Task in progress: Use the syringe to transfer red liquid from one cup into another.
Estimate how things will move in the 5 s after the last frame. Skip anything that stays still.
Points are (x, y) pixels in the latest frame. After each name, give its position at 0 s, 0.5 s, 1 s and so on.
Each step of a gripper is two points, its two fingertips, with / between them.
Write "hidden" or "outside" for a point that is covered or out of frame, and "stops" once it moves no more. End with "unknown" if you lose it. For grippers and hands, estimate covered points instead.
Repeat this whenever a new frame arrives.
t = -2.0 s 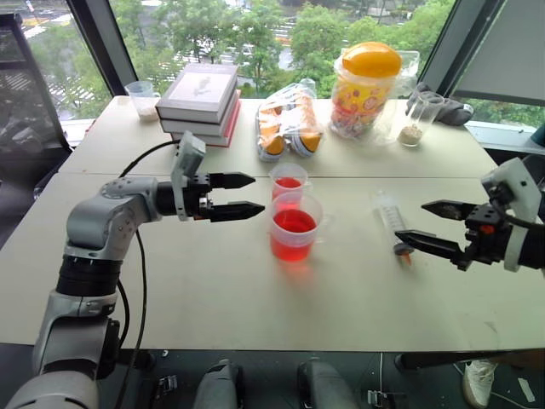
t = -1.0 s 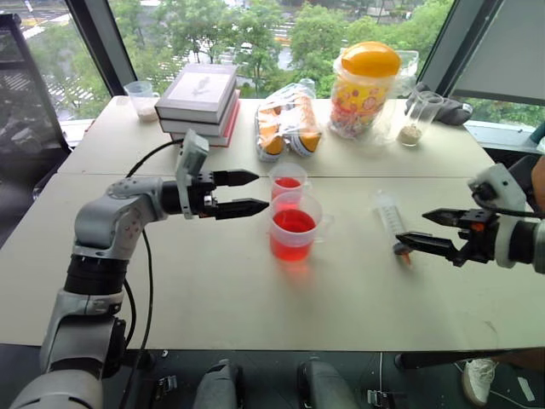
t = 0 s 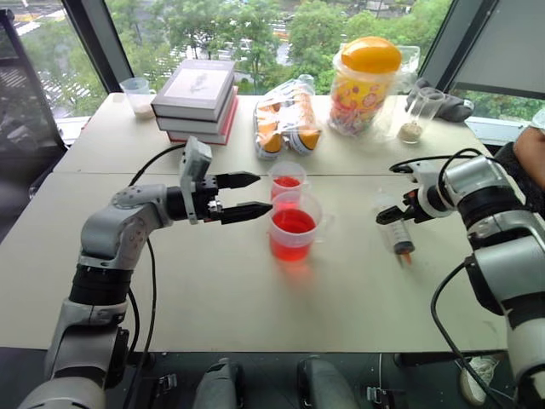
clear plastic syringe: (393, 224) (382, 178) (357, 132) (304, 167) (293, 194) (292, 199) (296, 196) (297, 193) (299, 191) (295, 188) (299, 166)
left gripper: (261, 177)/(273, 206) (259, 171)/(270, 200) (258, 161)/(269, 190) (267, 143)/(276, 172) (284, 132)/(289, 163) (297, 140)/(298, 162) (301, 147)/(301, 155) (303, 143)/(302, 150) (304, 140)/(303, 145) (283, 123)/(290, 146) (260, 125)/(273, 153)
right gripper: (376, 221)/(381, 216) (363, 174)/(371, 169) (338, 126)/(352, 121) (284, 161)/(309, 151) (274, 189)/(299, 179) (275, 195)/(298, 183) (279, 193)/(302, 181) (281, 193)/(303, 181) (283, 193)/(305, 181) (277, 191)/(301, 178) (282, 169)/(305, 159)

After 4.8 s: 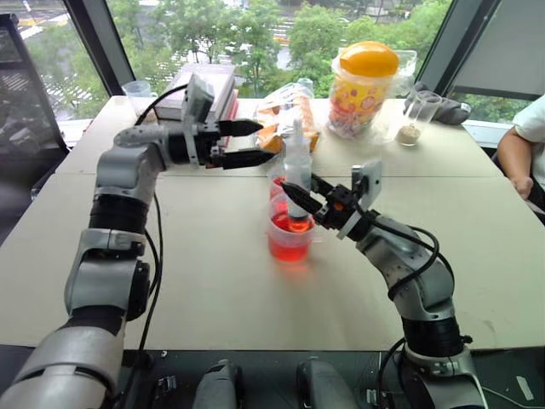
clear plastic syringe: (298, 179) (301, 147) (301, 124) (298, 126) (296, 128) (293, 129) (291, 127) (288, 126) (284, 125) (282, 127) (307, 152)
left gripper: (264, 126)/(276, 154) (255, 124)/(268, 151) (257, 104)/(274, 130) (277, 97)/(287, 114) (296, 91)/(300, 99) (308, 86)/(308, 90) (304, 84)/(304, 88) (301, 84)/(301, 87) (287, 79)/(296, 94) (247, 94)/(262, 116) (233, 122)/(249, 145)
right gripper: (280, 182)/(304, 171) (284, 149)/(307, 140) (284, 124)/(307, 116) (282, 126)/(305, 118) (279, 129)/(302, 120) (277, 130)/(300, 121) (274, 125)/(297, 115) (271, 121)/(295, 112) (268, 119)/(292, 110) (265, 123)/(289, 112) (289, 147)/(309, 137)

